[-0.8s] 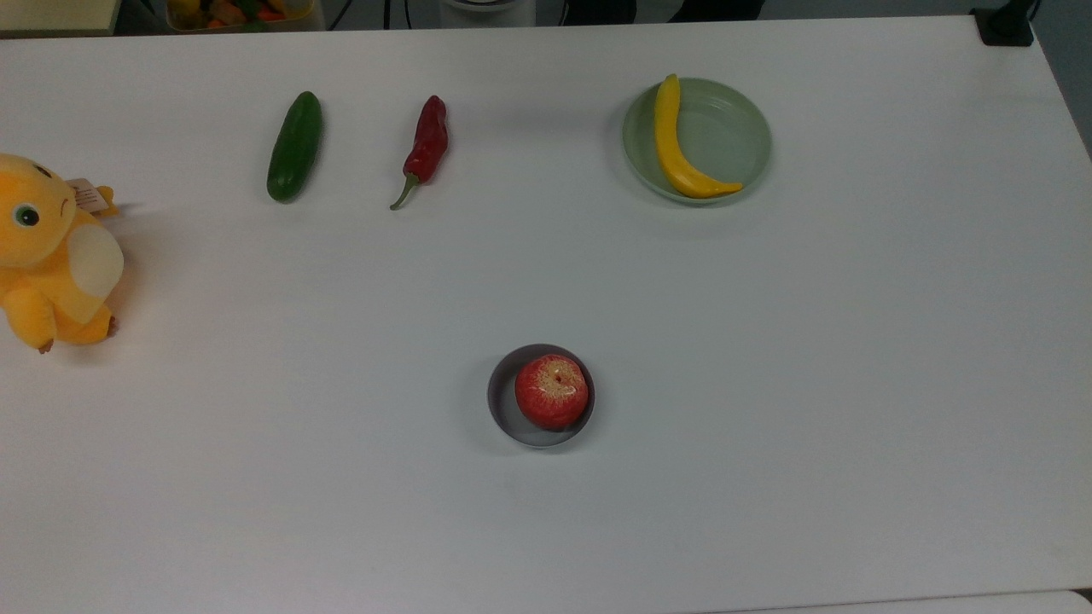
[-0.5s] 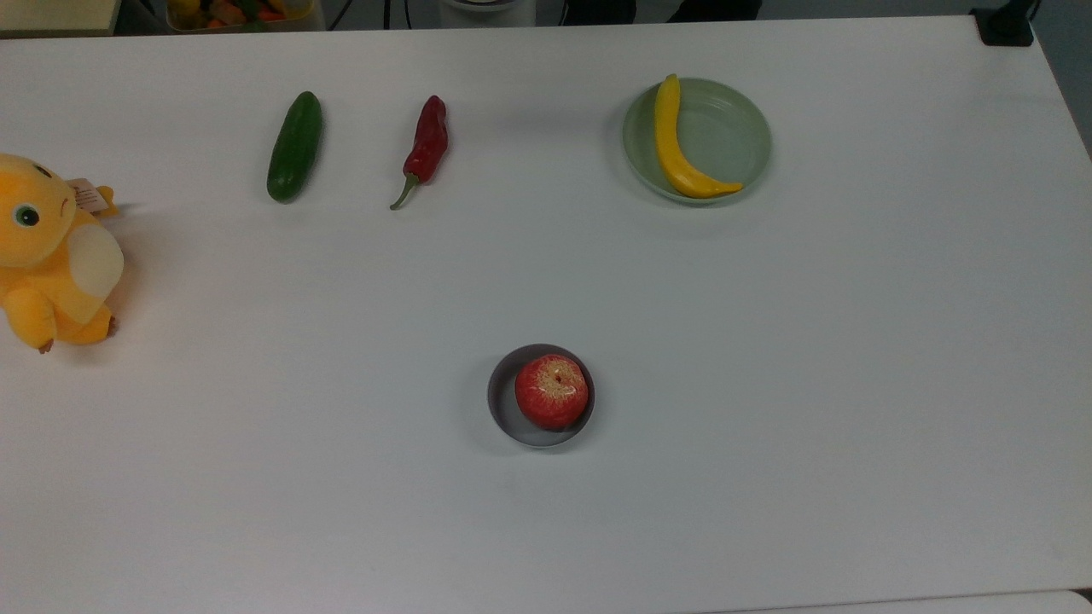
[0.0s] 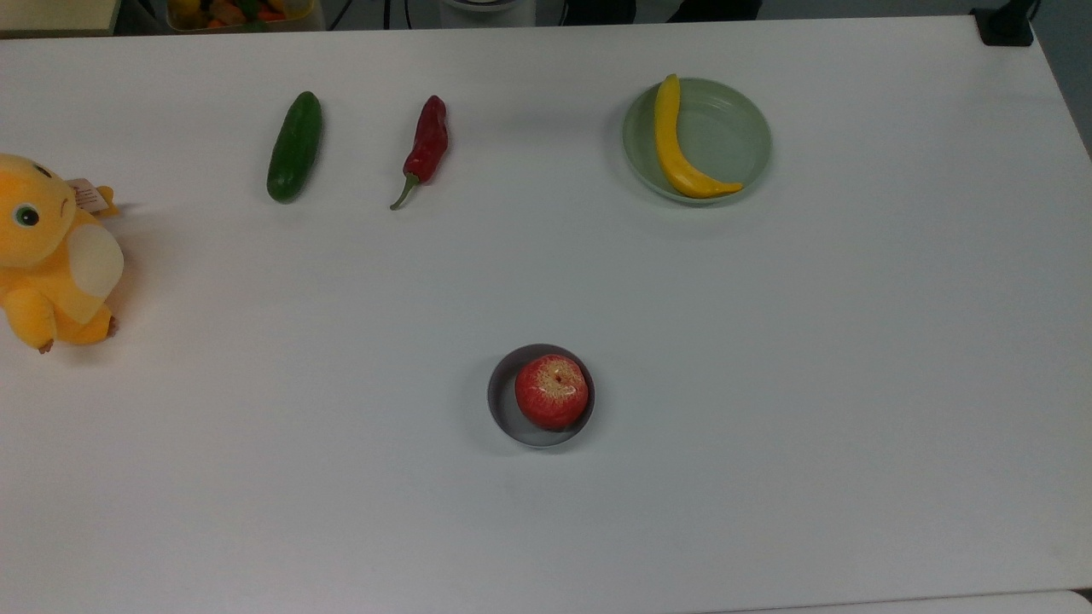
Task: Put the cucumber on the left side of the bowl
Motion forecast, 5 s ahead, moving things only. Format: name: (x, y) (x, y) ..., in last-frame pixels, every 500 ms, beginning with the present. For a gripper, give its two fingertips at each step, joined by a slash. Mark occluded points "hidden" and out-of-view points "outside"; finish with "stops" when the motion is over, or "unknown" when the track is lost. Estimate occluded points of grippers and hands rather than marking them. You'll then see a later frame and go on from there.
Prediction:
green cucumber: (295, 147) (295, 147) (295, 147) (295, 147) (295, 147) (295, 147) (295, 147) (295, 149) (292, 149) (321, 161) (406, 200)
gripper: outside (382, 7)/outside (368, 11)/outside (296, 21)/(373, 11) (240, 56)/(312, 54) (243, 106)/(313, 99) (259, 140)/(326, 134) (270, 150)/(321, 146) (279, 152)/(313, 150) (289, 158)/(327, 152) (379, 191)/(421, 179)

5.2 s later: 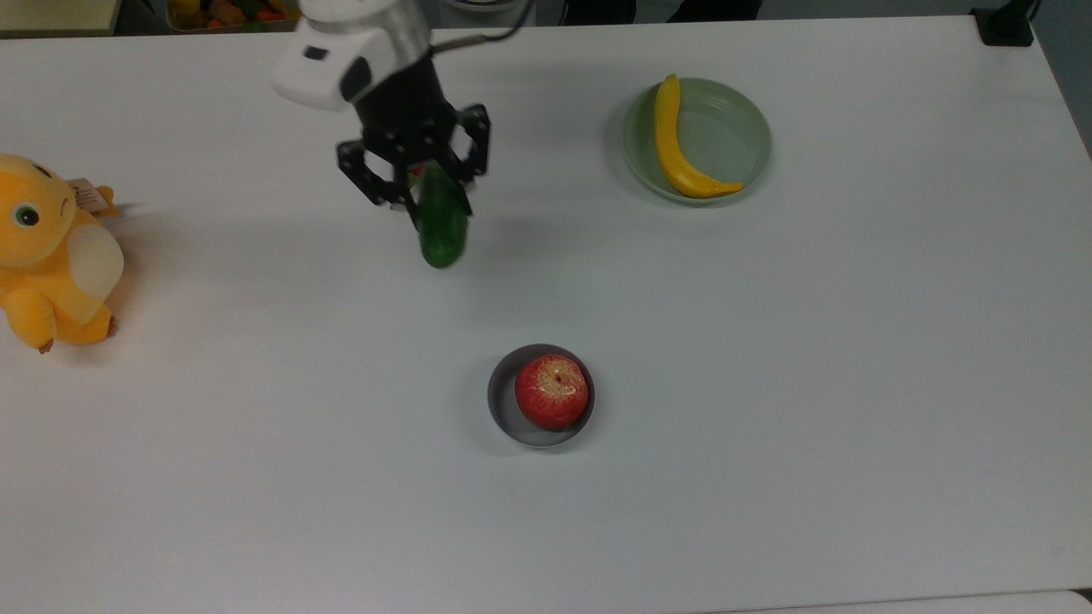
green cucumber: (442, 217) (547, 305) (621, 345) (631, 367) (622, 372) (603, 378) (613, 364) (632, 364) (624, 360) stops
gripper: (415, 218)/(458, 206) (527, 312)/(570, 300) (615, 357)/(658, 345) (611, 374)/(651, 362) (602, 379)/(641, 368) (585, 383)/(628, 371) (566, 386)/(647, 365) (568, 356)/(657, 333) (502, 181)/(599, 155) (469, 35)/(563, 19) (430, 0)/outside

